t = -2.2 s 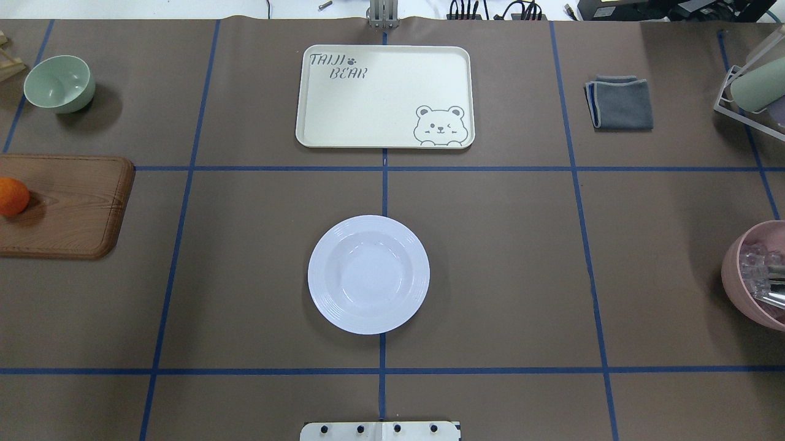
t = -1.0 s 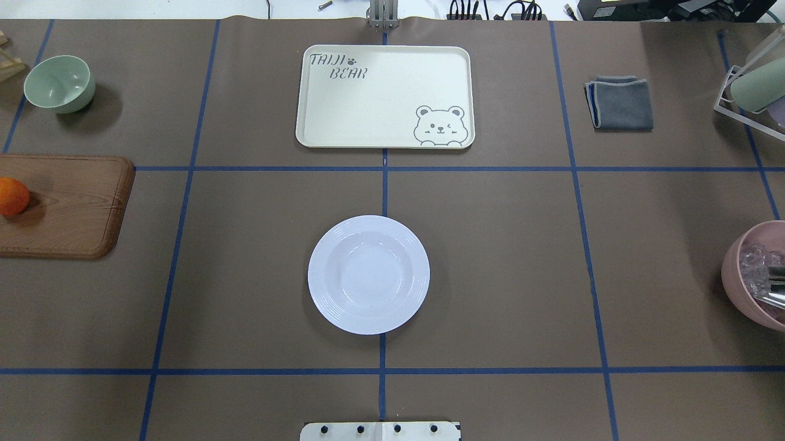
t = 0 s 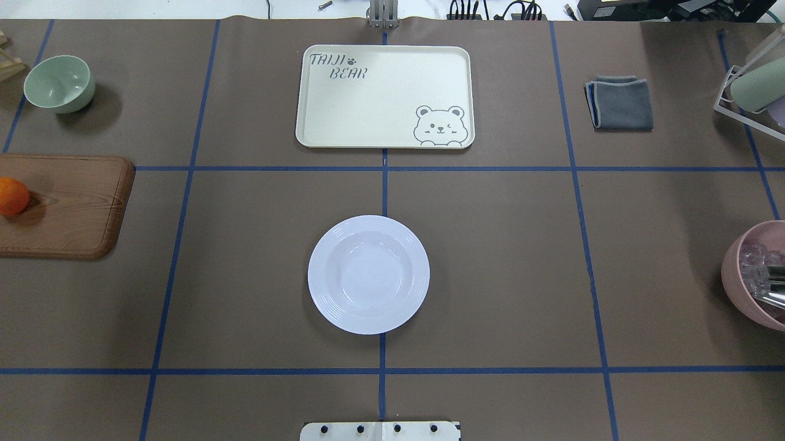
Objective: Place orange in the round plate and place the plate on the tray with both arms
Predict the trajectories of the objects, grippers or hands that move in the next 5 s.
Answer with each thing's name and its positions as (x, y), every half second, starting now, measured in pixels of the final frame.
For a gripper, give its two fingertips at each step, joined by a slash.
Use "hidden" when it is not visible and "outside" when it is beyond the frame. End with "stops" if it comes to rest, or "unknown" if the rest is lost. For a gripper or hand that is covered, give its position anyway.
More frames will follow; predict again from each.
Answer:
orange: (9, 196) (9, 196) (9, 196) (9, 196) (13, 192) (40, 167) (66, 142) (132, 131) (245, 153) (329, 203) (367, 255)
robot's left gripper: outside outside outside outside/(24, 199) outside/(27, 210) (4, 200)/(32, 210) (31, 165)/(56, 176) (120, 136)/(146, 144) (237, 154)/(267, 160) (322, 208)/(357, 212) (351, 262)/(386, 269)
robot's right gripper: outside (748, 135)/outside (690, 159)/(742, 158) (673, 166)/(724, 166) (673, 167)/(724, 167) (673, 168)/(724, 168) (673, 169)/(724, 169) (658, 168)/(706, 167) (618, 166)/(663, 171) (585, 164)/(629, 174) (560, 169)/(604, 180)

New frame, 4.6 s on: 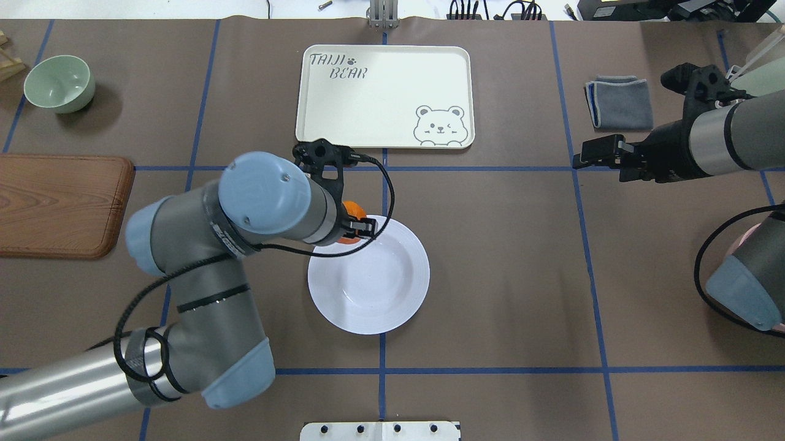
orange: (347, 222) (371, 260) (376, 263) stops
robot's left gripper: (333, 229)/(369, 234) (360, 266)/(395, 273) (363, 257)/(408, 266) (307, 196)/(357, 211) (145, 101)/(195, 126) outside outside outside outside stops
robot's right gripper: (574, 164)/(618, 175) (558, 170)/(601, 181) (551, 173)/(594, 185) (524, 165)/(566, 183) (475, 173)/(511, 204) (449, 196)/(480, 230) (424, 244)/(453, 277) (416, 290)/(443, 322) (405, 299)/(433, 327) (405, 297)/(431, 323) (403, 292)/(417, 306)

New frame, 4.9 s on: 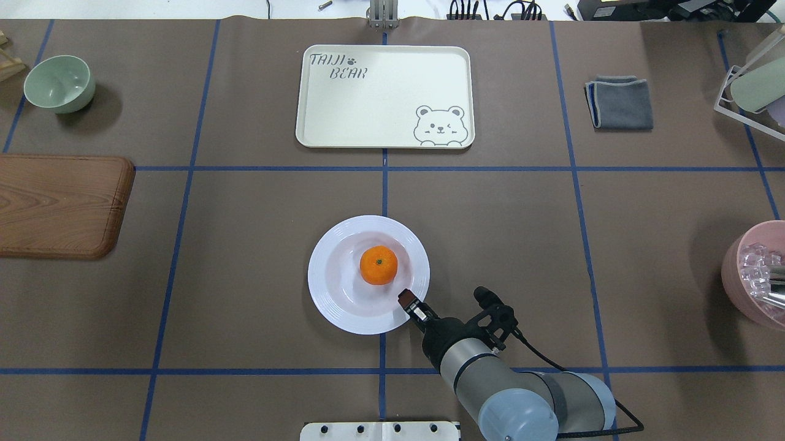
orange: (379, 265) (376, 260) (372, 256) (369, 251) (364, 206) (358, 161) (352, 116) (366, 95) (381, 75) (390, 64) (387, 81)
white round plate: (368, 274) (365, 270) (362, 266) (359, 262) (359, 221) (359, 180) (358, 139) (370, 116) (382, 93) (390, 78) (386, 85)
robot's right gripper: (404, 293)/(419, 308) (404, 288)/(416, 300) (408, 289)/(413, 294) (401, 277)/(405, 281) (395, 249)/(396, 251) (387, 223)/(388, 225) (399, 156)/(400, 159) (393, 97)/(393, 100) (406, 86)/(406, 88) (407, 99)/(407, 103) (387, 107)/(400, 136)

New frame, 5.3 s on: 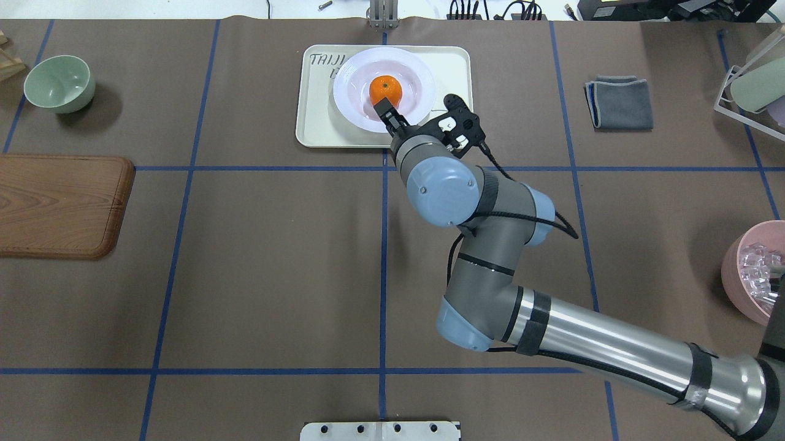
robot's right gripper: (388, 111)/(415, 148) (458, 102)/(498, 129) (592, 96)/(641, 102) (772, 121)/outside outside outside outside outside outside outside outside

